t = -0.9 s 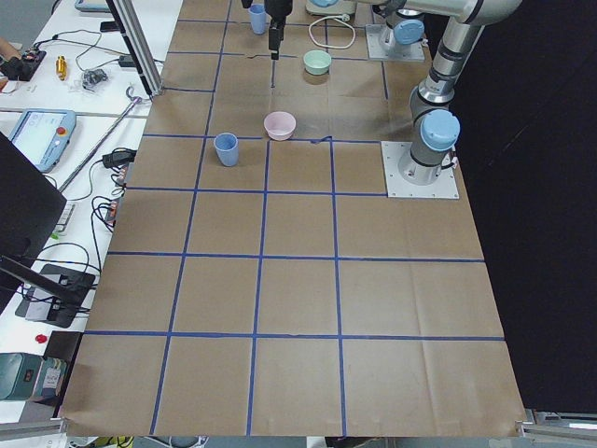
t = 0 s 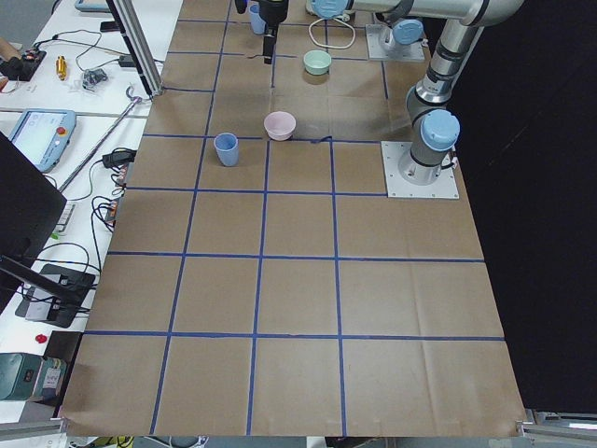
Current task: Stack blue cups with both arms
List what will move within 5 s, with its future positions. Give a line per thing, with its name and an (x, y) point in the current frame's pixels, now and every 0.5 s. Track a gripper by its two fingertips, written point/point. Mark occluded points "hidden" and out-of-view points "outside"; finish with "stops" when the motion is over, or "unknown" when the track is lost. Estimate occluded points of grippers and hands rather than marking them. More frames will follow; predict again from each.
blue cup: (227, 149) (227, 149) (227, 149) (227, 149) (227, 149) (227, 149) (227, 149) (233, 126) (240, 104) (246, 81) (248, 79)
right gripper: (268, 64)/(268, 59) (259, 75)/(258, 69) (251, 85)/(249, 78) (240, 109)/(238, 102) (230, 135)/(227, 127) (228, 144)/(225, 137) (228, 148)/(225, 141) (234, 124)/(232, 118) (241, 100)/(239, 94) (247, 76)/(246, 71) (249, 68)/(248, 63)

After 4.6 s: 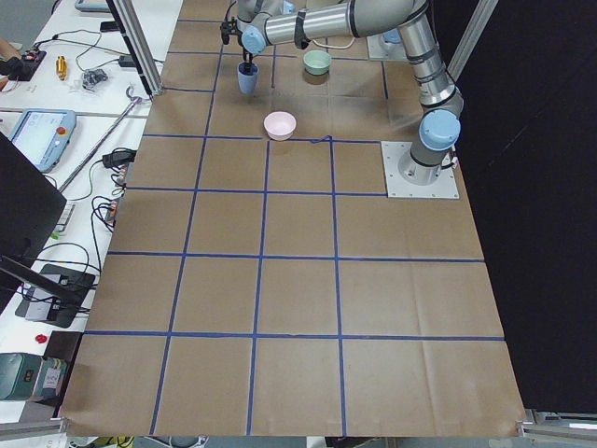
blue cup: hidden hidden hidden hidden hidden (239, 32) (242, 48) (245, 63) (246, 66) stops
right gripper: (248, 73)/(247, 68) (249, 67)/(248, 62) (250, 62)/(250, 57) (258, 64)/(256, 58) (270, 71)/(268, 65) (281, 77)/(278, 71) (281, 77)/(278, 70) (282, 77)/(278, 70) (280, 79)/(276, 73) (278, 82)/(274, 75) (270, 86)/(267, 79)
left gripper: outside outside outside outside outside (239, 23)/(237, 18) (243, 38)/(240, 33) (246, 53)/(243, 48) outside outside outside

